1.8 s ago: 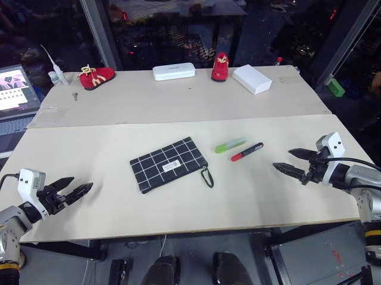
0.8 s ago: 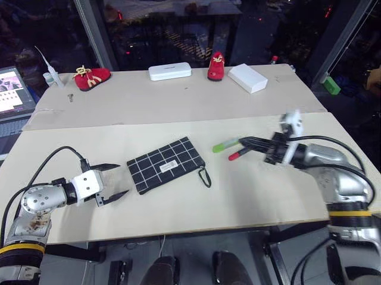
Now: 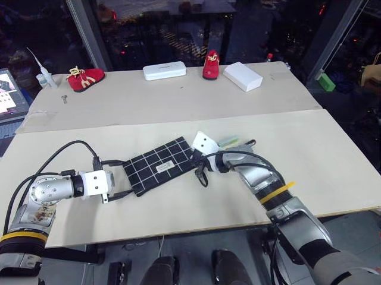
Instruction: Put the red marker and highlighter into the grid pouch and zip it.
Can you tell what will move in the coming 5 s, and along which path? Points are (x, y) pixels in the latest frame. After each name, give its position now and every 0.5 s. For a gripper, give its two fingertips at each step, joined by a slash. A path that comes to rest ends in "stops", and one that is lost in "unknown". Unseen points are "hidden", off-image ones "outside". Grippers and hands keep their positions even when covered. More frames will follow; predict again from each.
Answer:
black grid pouch: (162, 166) (164, 167) (163, 167) (163, 164) (163, 161) (163, 159) (166, 144) stops
left gripper: (129, 162)/(135, 189) (132, 164)/(136, 192) (134, 170)/(140, 198) (145, 172)/(149, 187) (157, 173)/(158, 176) (158, 173)/(159, 175) (155, 151)/(157, 153) (155, 151)/(157, 154) (157, 151)/(158, 153) (158, 150)/(160, 153) (155, 148)/(157, 151)
right gripper: (190, 159)/(189, 162) (188, 164)/(187, 167) (188, 163)/(186, 165) (189, 164)/(188, 166) (191, 164)/(190, 167) (198, 121)/(188, 131) (208, 134)/(194, 142) (199, 134)/(189, 141) (191, 140)/(187, 143) (166, 156)/(164, 158) (148, 166)/(146, 169)

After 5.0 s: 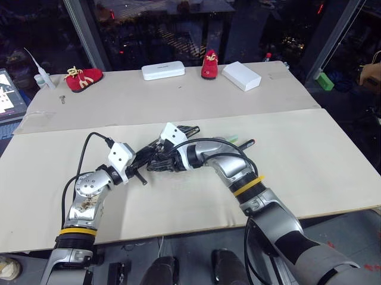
red-capped black marker: (245, 151) (245, 151) (245, 151) (248, 152) (251, 154) (253, 156) (253, 157) (241, 152) (217, 143) (212, 136) hidden
right gripper: (148, 166)/(146, 169) (199, 150)/(198, 165) (229, 145)/(225, 160) (240, 147)/(235, 160) (244, 149)/(240, 163) (247, 151)/(243, 165) (255, 156)/(253, 162) (244, 151)/(243, 155) (223, 140)/(222, 145) (216, 134)/(216, 138) (212, 131)/(213, 140)

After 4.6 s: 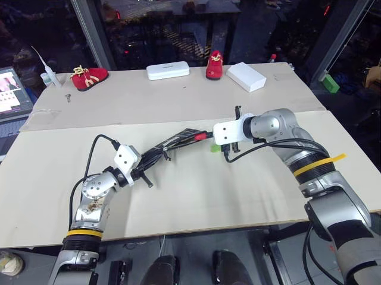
green highlighter: (227, 144) (227, 144) (227, 144) (227, 144) (225, 145) (224, 146) (223, 147) (224, 147) (203, 144) (194, 142) hidden
right gripper: (215, 132)/(216, 137) (211, 130)/(212, 141) (207, 129)/(208, 145) (214, 131)/(216, 151) (217, 136)/(217, 151) (219, 142)/(219, 151) (221, 146)/(220, 151) (224, 142)/(222, 150) (202, 141)/(202, 146) (190, 141)/(191, 145) (171, 149)/(172, 154)

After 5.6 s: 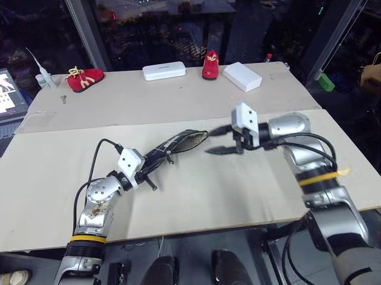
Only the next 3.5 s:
black grid pouch: (175, 147) (176, 146) (175, 146) (177, 147) (178, 147) (179, 148) (199, 163) (194, 170)
left gripper: (165, 154)/(167, 156) (165, 154)/(167, 156) (165, 153)/(167, 156) (165, 154)/(167, 156) (166, 154)/(167, 157) (166, 156)/(168, 159) (188, 166)/(188, 168) (185, 157)/(190, 186)
right gripper: (208, 134)/(204, 151) (171, 159)/(165, 172) (168, 159)/(166, 163) (203, 150)/(201, 153) (228, 134)/(225, 138) (242, 131)/(231, 144) (255, 155)/(245, 171) (268, 162)/(257, 175)

